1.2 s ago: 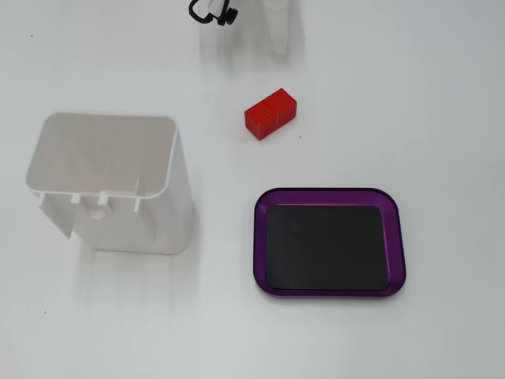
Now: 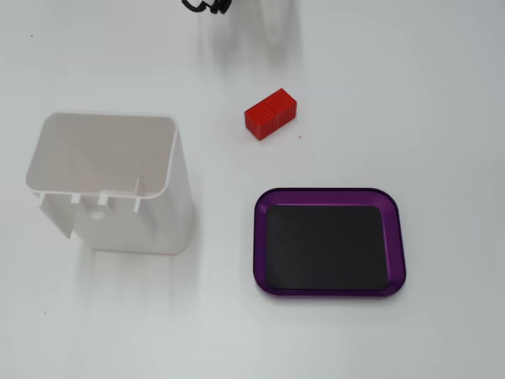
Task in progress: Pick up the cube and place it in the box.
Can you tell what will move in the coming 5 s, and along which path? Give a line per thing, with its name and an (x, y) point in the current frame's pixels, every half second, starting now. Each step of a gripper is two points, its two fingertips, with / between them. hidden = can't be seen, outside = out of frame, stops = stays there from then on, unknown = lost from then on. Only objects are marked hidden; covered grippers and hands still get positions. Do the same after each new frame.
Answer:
red block: (271, 114) (271, 114) (271, 114) (271, 114) (271, 114) (270, 114) (269, 111) (278, 101) (298, 108) (304, 158) (298, 193)
white robot gripper: (275, 46)/(273, 43) (286, 58)/(276, 50) (297, 74)/(279, 59) (292, 110)/(273, 83) (273, 145)/(257, 105) (274, 137)/(260, 104) (284, 127)/(270, 99) (308, 110)/(294, 86) (336, 116)/(320, 92) (341, 171)/(328, 145) (331, 210)/(322, 182)

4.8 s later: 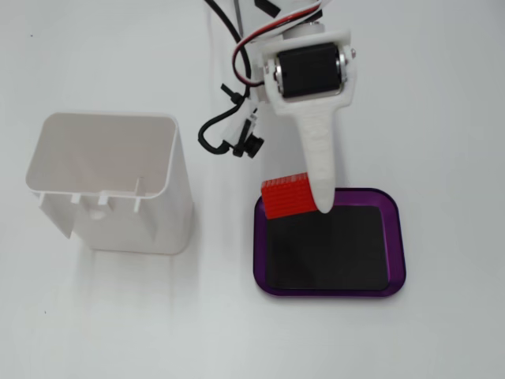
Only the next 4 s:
red block: (293, 195) (306, 191) (319, 186) (325, 205) (329, 229) (332, 253) (333, 257) stops
white robot gripper: (325, 212)/(317, 184) (339, 207)/(329, 180) (352, 202)/(341, 175) outside outside outside outside outside (252, 49)/(252, 46)

